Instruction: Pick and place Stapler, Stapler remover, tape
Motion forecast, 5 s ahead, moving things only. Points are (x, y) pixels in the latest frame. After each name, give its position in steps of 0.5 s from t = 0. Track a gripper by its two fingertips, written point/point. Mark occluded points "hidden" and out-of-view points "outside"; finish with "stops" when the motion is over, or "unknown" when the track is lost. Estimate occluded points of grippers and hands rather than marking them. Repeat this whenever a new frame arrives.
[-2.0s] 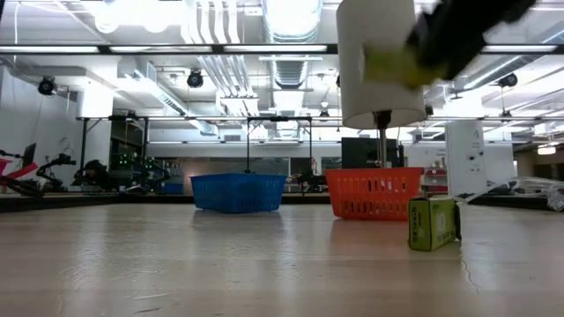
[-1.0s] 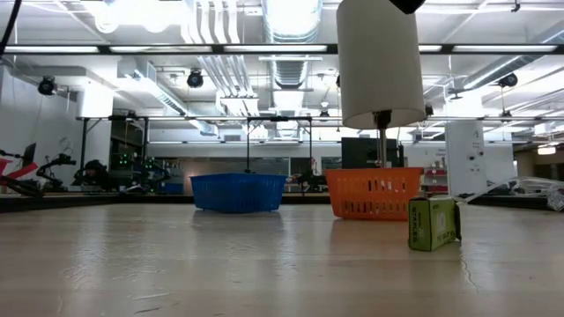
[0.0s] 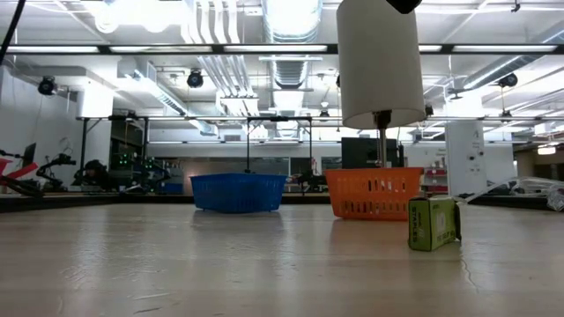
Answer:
green staples box: (434, 224) (434, 224) (434, 224) (434, 224) (434, 224) (434, 224) (434, 224) (432, 224) (415, 209) (376, 162) (316, 84)
robot's left gripper: outside outside (191, 42)/(184, 41) outside outside outside outside outside outside outside outside
robot's right gripper: outside outside (421, 6)/(396, 36) (425, 82)/(406, 94) (421, 84)/(405, 94) (424, 106)/(400, 113) (440, 137)/(407, 141) (446, 217)/(411, 209) (444, 237)/(429, 232) (381, 163)/(373, 163) (283, 49)/(283, 50)

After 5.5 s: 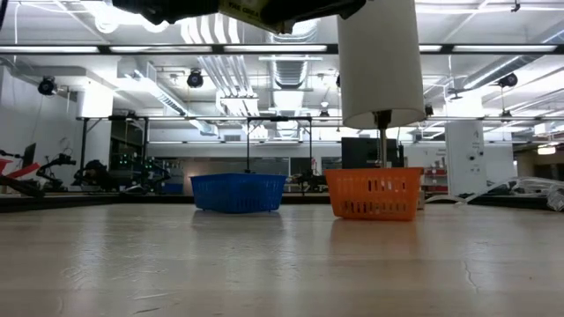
green staples box: (257, 6) (252, 2) (252, 4) (159, 37) hidden hidden hidden hidden hidden hidden hidden
robot's left gripper: outside (247, 1)/outside outside (169, 38)/(163, 32) outside outside outside (140, 90)/(132, 77) (181, 31)/(180, 31) (163, 38)/(163, 38) (131, 36)/(129, 36)
robot's right gripper: (266, 22)/(267, 24) (259, 15)/(260, 17) (265, 25)/(267, 29) (319, 100)/(318, 99) (345, 145)/(343, 141) (345, 147)/(344, 144) (343, 145)/(342, 143) (333, 141)/(333, 140) (322, 103)/(322, 103) (405, 70)/(405, 70) (442, 71)/(442, 71)

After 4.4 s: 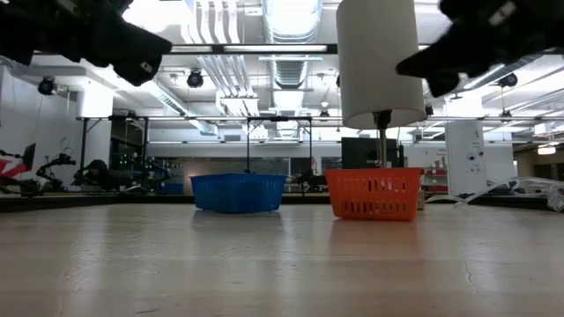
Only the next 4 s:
robot's left gripper: (169, 43)/(169, 42) (137, 34)/(135, 33) (115, 56)/(113, 55) (119, 81)/(115, 79) (119, 84)/(114, 82) (120, 80)/(115, 78) stops
robot's right gripper: (391, 70)/(391, 70) (436, 67)/(436, 67) (448, 77)/(448, 77) (443, 81)/(443, 81) stops

